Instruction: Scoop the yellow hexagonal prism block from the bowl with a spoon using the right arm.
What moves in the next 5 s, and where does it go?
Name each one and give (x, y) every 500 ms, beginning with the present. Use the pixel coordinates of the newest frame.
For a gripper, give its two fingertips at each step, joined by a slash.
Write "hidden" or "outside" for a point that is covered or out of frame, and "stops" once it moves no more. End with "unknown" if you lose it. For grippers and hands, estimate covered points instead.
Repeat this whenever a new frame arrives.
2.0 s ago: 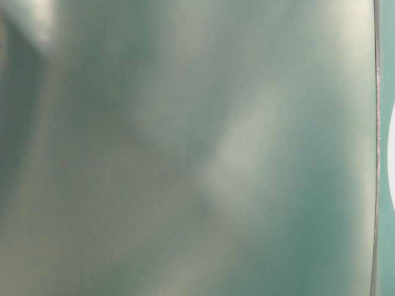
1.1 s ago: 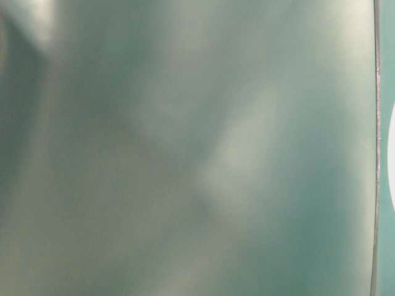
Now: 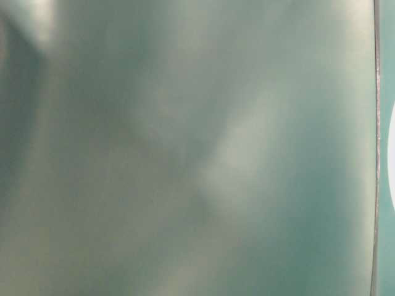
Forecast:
red plastic spoon: hidden hidden hidden hidden hidden hidden hidden (366, 60) (348, 55) (341, 72) (352, 70)
robot's right gripper: outside outside outside outside outside outside outside (324, 23)/(325, 34) (351, 61)/(353, 65) (366, 83)/(365, 82) outside/(393, 84)

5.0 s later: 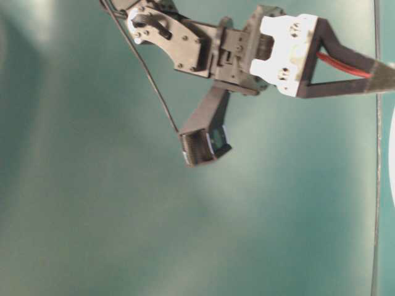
red plastic spoon: (352, 70) (360, 87) (361, 110) (351, 141) (337, 127) (338, 86) (338, 66) (343, 73) (350, 86) (351, 109) (351, 133)
robot's right gripper: outside/(394, 84) outside outside (374, 172)/(371, 161) (292, 133)/(300, 127) (311, 76)/(319, 73) (344, 67)/(347, 62) (380, 77)/(378, 71) outside/(394, 96) (391, 148)/(387, 135) (382, 169)/(379, 155)

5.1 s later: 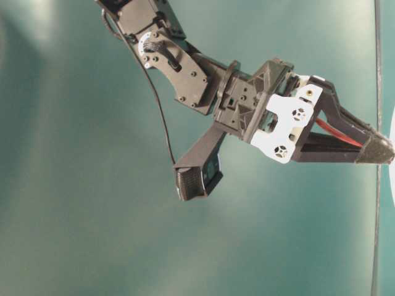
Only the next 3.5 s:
red plastic spoon: (351, 139) (351, 138) (348, 138) (350, 142) (354, 149) (314, 161) (251, 155) (240, 130)
yellow hexagonal prism block: hidden hidden hidden hidden hidden (333, 219) (253, 192) (241, 164)
robot's right gripper: (381, 170)/(378, 156) (381, 168)/(378, 154) (371, 168)/(369, 154) (370, 174)/(368, 161) (361, 169)/(360, 156) (290, 163)/(295, 155) (224, 116)/(236, 117) (215, 90)/(228, 94)

